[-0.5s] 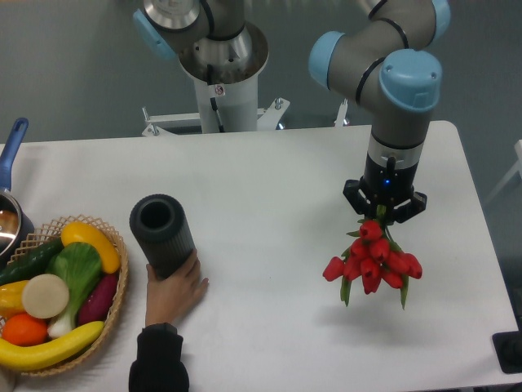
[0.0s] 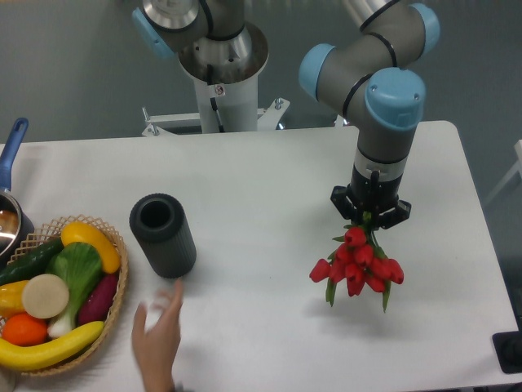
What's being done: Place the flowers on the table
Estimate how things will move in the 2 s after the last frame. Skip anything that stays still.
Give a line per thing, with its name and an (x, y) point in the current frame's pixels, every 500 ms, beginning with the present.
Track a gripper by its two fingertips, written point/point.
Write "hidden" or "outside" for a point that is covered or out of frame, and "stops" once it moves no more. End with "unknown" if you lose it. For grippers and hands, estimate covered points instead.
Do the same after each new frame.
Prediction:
red tulip bouquet: (358, 261) (326, 281) (311, 288) (325, 299) (325, 297)
gripper: (366, 233)/(361, 232) (340, 252)/(334, 249) (332, 262)/(309, 253) (361, 262)/(317, 248) (398, 239)/(351, 229)

